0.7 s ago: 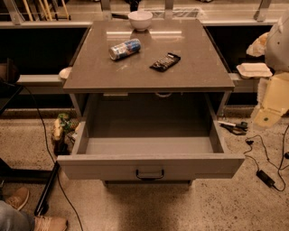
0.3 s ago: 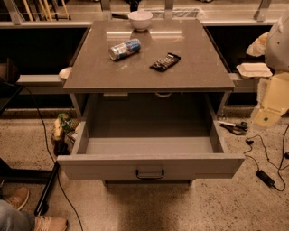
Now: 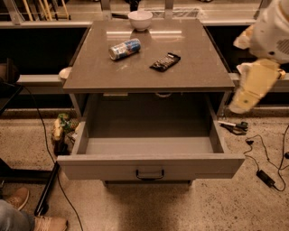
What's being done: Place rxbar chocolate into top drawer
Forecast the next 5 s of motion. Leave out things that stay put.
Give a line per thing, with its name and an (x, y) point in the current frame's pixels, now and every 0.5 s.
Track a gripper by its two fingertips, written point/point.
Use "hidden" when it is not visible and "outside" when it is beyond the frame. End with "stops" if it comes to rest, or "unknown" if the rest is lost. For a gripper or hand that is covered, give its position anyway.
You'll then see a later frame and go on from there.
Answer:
robot gripper: (235, 111)/(233, 102) (202, 86)/(202, 76) (183, 75)/(185, 67) (174, 72)/(176, 65) (166, 69)/(168, 62) (161, 70)/(164, 62) (156, 71)/(160, 63) (152, 72)/(156, 63) (152, 71)/(155, 63) (153, 68)/(155, 63) (159, 67)/(161, 61)

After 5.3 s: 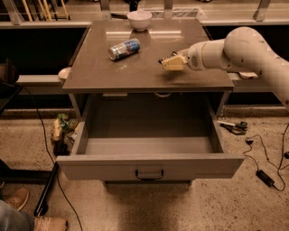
dark chocolate rxbar: (172, 60) (174, 66) (174, 67) (175, 81) (170, 104) (162, 119) (156, 120) (140, 124) (130, 126) (126, 126) (126, 125)
robot gripper: (164, 67)/(166, 60) (167, 73)/(169, 66) (167, 74)/(169, 66) (167, 89)/(170, 80) (162, 113)/(165, 104) (153, 126)/(157, 119) (147, 128)/(151, 120) (132, 131)/(136, 124) (122, 133)/(126, 126) (118, 133)/(122, 126) (118, 133)/(122, 125)

